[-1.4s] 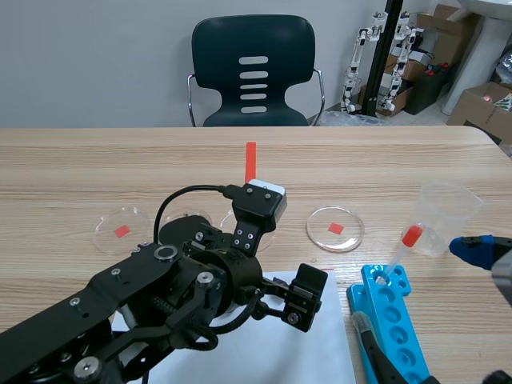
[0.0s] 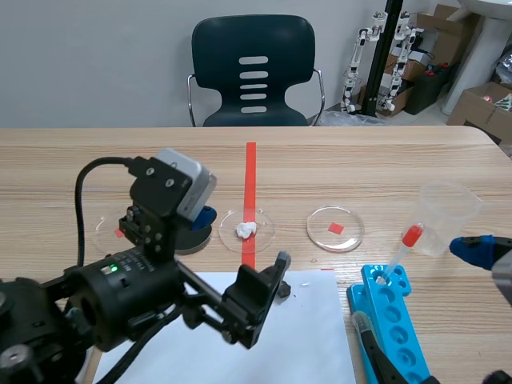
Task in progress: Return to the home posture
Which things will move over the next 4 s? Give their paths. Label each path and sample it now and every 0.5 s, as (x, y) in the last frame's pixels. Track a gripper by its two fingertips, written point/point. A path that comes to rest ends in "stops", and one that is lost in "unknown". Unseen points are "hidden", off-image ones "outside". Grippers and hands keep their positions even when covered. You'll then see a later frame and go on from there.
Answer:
robot's left gripper: (216, 220)/(279, 256) (101, 224)/(166, 268) (41, 246)/(116, 300) (30, 246)/(109, 299) (25, 241)/(105, 293) stops

